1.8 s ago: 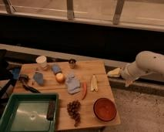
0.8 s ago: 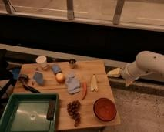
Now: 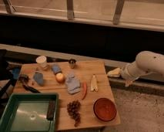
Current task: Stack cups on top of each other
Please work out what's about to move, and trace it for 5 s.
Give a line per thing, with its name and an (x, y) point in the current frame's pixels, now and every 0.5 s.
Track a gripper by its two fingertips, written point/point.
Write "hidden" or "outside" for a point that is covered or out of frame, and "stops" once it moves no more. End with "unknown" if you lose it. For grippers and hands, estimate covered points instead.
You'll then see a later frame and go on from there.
robot's right gripper: (110, 75)/(126, 85) (107, 72)/(123, 79) (95, 64)/(111, 69) (81, 60)/(97, 63) (81, 61)/(98, 63) (80, 60)/(96, 61) (75, 57)/(90, 58) (75, 56)/(90, 58) (75, 57)/(89, 59) (71, 58)/(85, 61) (71, 59)/(84, 63)

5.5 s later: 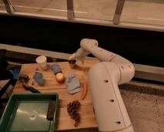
small metal cup: (72, 63) (72, 63) (72, 63) (72, 61) (70, 58) (63, 61) (59, 63) (53, 62) (45, 63) (39, 65) (38, 69)
robot's right gripper: (71, 60)/(83, 64) (72, 61)/(83, 65) (75, 62)/(78, 64) (74, 62)/(78, 63) (74, 58)/(77, 59) (67, 62)/(71, 62) (64, 64)/(68, 63) (58, 63)/(63, 62) (47, 63)/(51, 61) (42, 65)/(46, 63) (41, 69)/(44, 67)

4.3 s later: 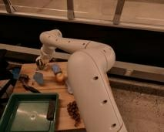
small metal cup: (40, 63) (38, 67) (37, 71) (38, 73) (40, 76) (40, 76) (40, 76) (40, 76) (40, 76) (39, 75) (38, 68)
blue cup: (39, 79) (39, 79) (39, 79) (39, 78) (40, 77) (40, 77) (40, 77) (41, 77) (41, 77) (39, 77) (38, 69)
robot's right gripper: (44, 64)/(48, 62) (41, 67)/(45, 65) (40, 71)/(45, 69) (37, 74)/(48, 70) (37, 73)/(48, 68) (41, 69)/(53, 65) (41, 70)/(52, 65) (40, 73)/(52, 69) (39, 76)/(49, 72) (42, 75)/(45, 74) (42, 68)/(43, 68)

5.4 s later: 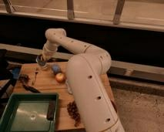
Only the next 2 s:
small metal cup: (42, 59) (44, 48) (44, 48) stops
blue cup: (42, 60) (44, 49) (44, 49) stops
robot's right gripper: (46, 60)/(47, 60) (49, 48)/(50, 48) (49, 48)/(50, 48) (48, 47)/(49, 47) (47, 48)/(48, 48)

